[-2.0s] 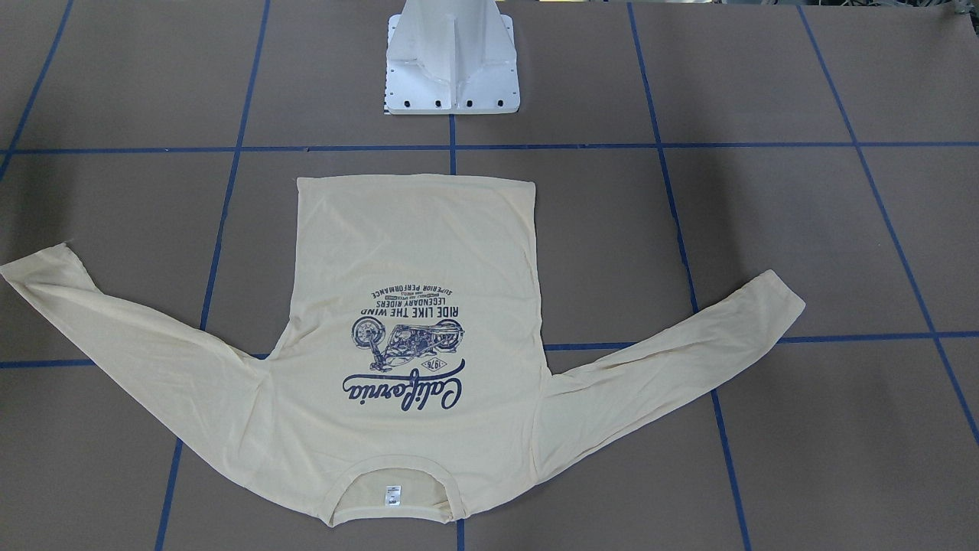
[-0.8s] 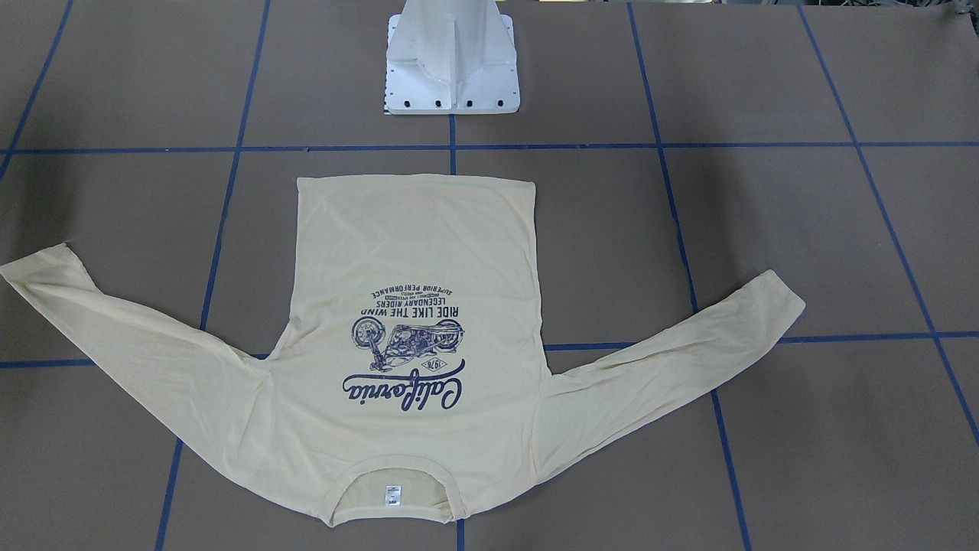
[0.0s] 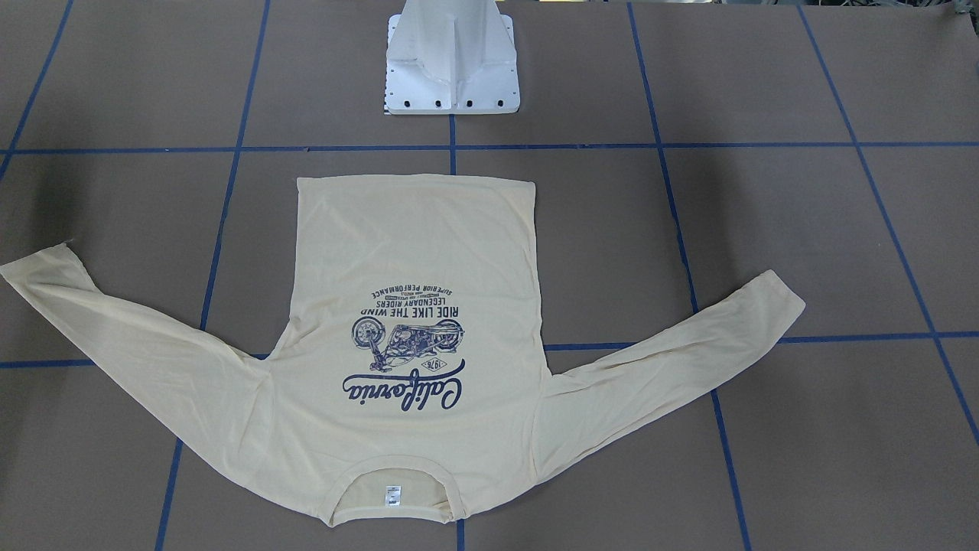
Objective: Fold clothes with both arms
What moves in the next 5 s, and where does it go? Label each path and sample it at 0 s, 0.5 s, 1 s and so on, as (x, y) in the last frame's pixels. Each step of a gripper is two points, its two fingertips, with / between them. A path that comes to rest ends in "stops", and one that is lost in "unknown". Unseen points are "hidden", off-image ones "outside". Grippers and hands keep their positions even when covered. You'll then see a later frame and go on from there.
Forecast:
cream long-sleeve printed shirt: (407, 355) (407, 355) (407, 355) (407, 355) (407, 355) (407, 355) (409, 356) (414, 357) (420, 358) (435, 360) (442, 360)
robot's right gripper: outside outside outside (15, 284)/outside (22, 278)/outside (19, 274)/outside (13, 271)/(12, 271) (38, 266)/(38, 266) (147, 290)/(147, 290) (335, 301)/(334, 301) (494, 331)/(494, 331)

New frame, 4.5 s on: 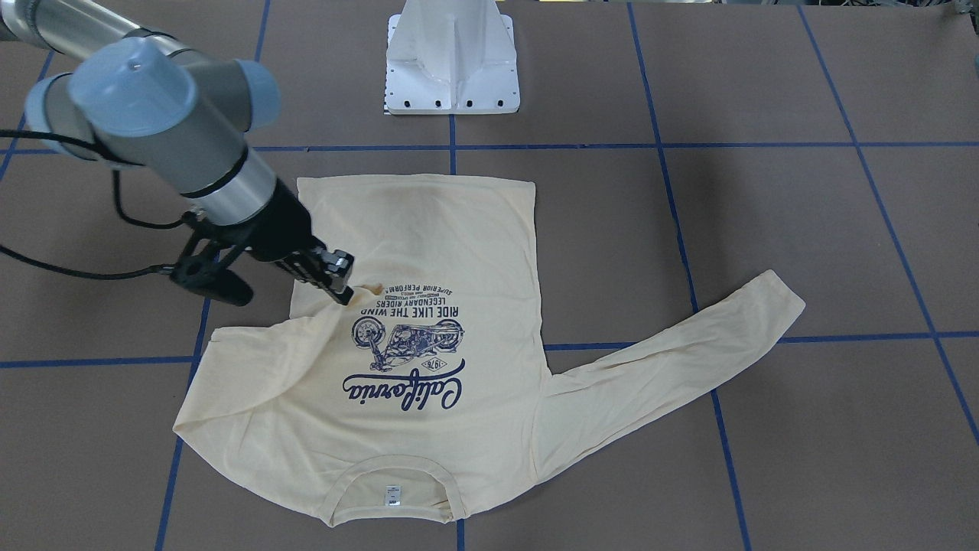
robot's left gripper: outside outside outside (977, 258)/(920, 239) (890, 262)/(840, 246) (838, 290)/(796, 280) (813, 309)/(787, 303) (810, 308)/(789, 304) (802, 307)/(786, 303) (787, 302)/(786, 302) (722, 289)/(722, 289)
robot's right gripper: (341, 301)/(341, 301) (498, 332)/(498, 332) (566, 351)/(565, 351) (593, 360)/(591, 359) (631, 369)/(576, 352) (565, 396)/(505, 369) (480, 390)/(428, 363) (464, 384)/(413, 358) (462, 384)/(412, 358) (448, 385)/(399, 359) (298, 380)/(255, 355)

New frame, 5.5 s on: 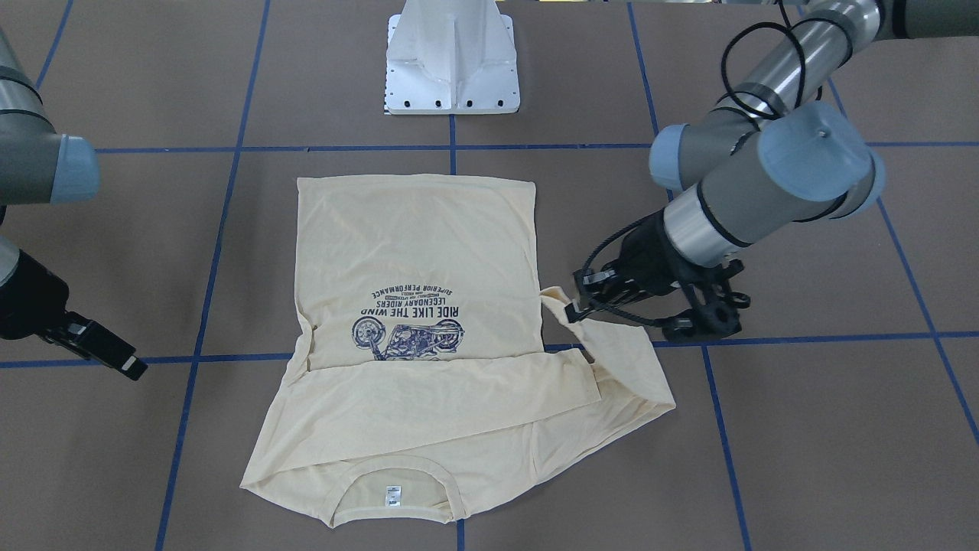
robot's left gripper: (573, 315)/(572, 315) (408, 363)/(408, 363) (333, 392)/(333, 392) (297, 389)/(297, 389) (270, 372)/(270, 372) (267, 366)/(252, 372) (278, 341)/(222, 358) (387, 291)/(330, 294) (566, 237)/(516, 222) (632, 203)/(587, 183) (635, 200)/(589, 180)
robot's right gripper: (143, 373)/(98, 355) (81, 356)/(32, 344) (70, 351)/(21, 340) (70, 352)/(20, 342) (73, 354)/(22, 344) (74, 354)/(23, 345) (101, 339)/(55, 328) (213, 273)/(174, 260) (292, 209)/(257, 198) (310, 189)/(279, 177) (313, 186)/(286, 174)

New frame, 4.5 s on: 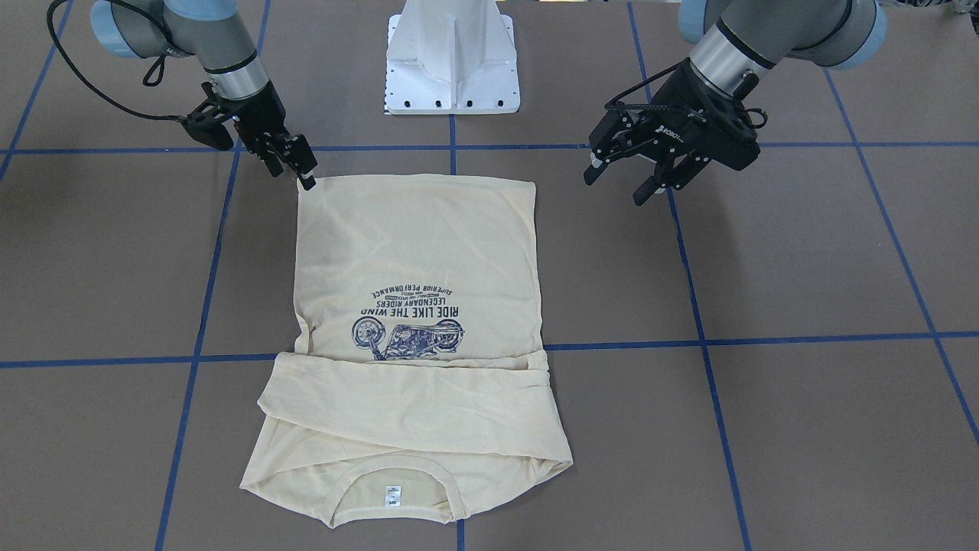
robot's left gripper: (633, 203)/(587, 183) (635, 200)/(589, 180) (636, 203)/(590, 184) (639, 207)/(593, 188) (639, 208)/(593, 190) (633, 209)/(589, 198) (589, 197)/(551, 200) (559, 184)/(526, 190) (543, 188)/(519, 193) (535, 183)/(516, 187) (530, 178)/(514, 181)
robot's right gripper: (310, 189)/(280, 177) (313, 186)/(286, 174) (314, 185)/(289, 174) (309, 185)/(295, 179) (301, 182)/(301, 182) (301, 176)/(301, 176) (298, 170)/(298, 170) stops

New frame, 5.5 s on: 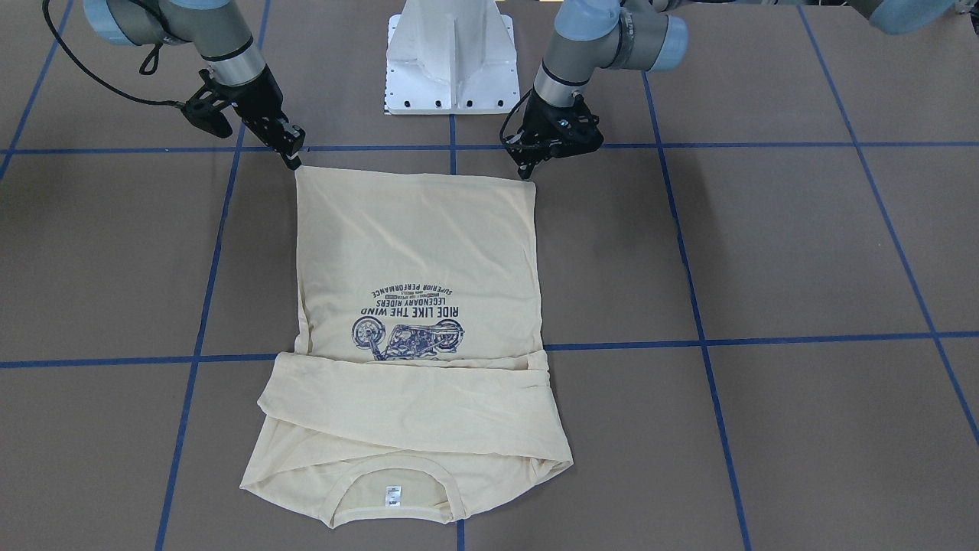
cream long-sleeve printed shirt: (413, 354) (413, 353) (413, 352) (413, 352) (413, 352) (412, 351) (411, 333) (412, 296) (414, 260) (413, 244) (414, 267)
robot's left gripper: (522, 177)/(522, 178) (532, 173)/(521, 176) (536, 178)/(521, 182) (535, 180)/(521, 184) (528, 187)/(523, 188) (518, 179)/(518, 179) (514, 142)/(513, 142) (513, 92)/(512, 92) (525, 71)/(525, 71) (527, 55)/(526, 55) (531, 132)/(531, 132)
robot's right gripper: (296, 169)/(296, 169) (294, 169)/(294, 169) (292, 169)/(292, 169) (291, 169)/(291, 169) (290, 170)/(290, 170) (290, 169)/(290, 169) (281, 160)/(281, 160) (280, 123)/(280, 123) (284, 76)/(284, 76) (280, 56)/(280, 56) (260, 137)/(260, 137)

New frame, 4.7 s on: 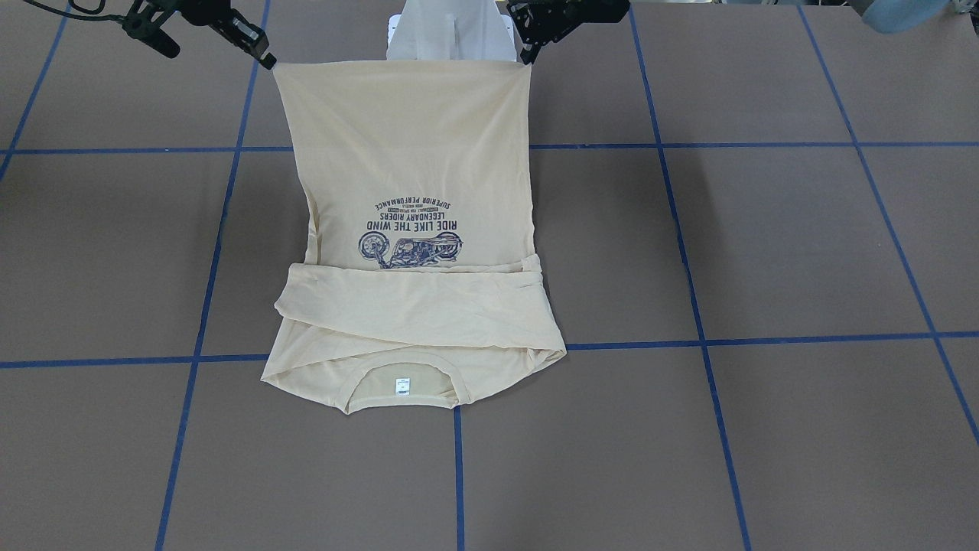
cream long-sleeve printed shirt: (413, 239) (414, 280) (415, 311) (416, 316) stops
robot's left gripper: (526, 66)/(526, 66) (539, 171)/(538, 171) (563, 271)/(563, 271) (565, 337)/(564, 337) (565, 364)/(565, 364) (570, 363)/(560, 367) (588, 356)/(556, 364) (600, 327)/(568, 329) (607, 324)/(575, 327) stops
robot's right gripper: (271, 70)/(271, 70) (257, 174)/(257, 174) (237, 275)/(237, 275) (253, 333)/(253, 333) (270, 367)/(270, 367) (272, 378)/(272, 378) (287, 370)/(276, 364) (332, 281)/(302, 262) (323, 243)/(303, 223) (324, 241)/(312, 221) (321, 247)/(310, 227)

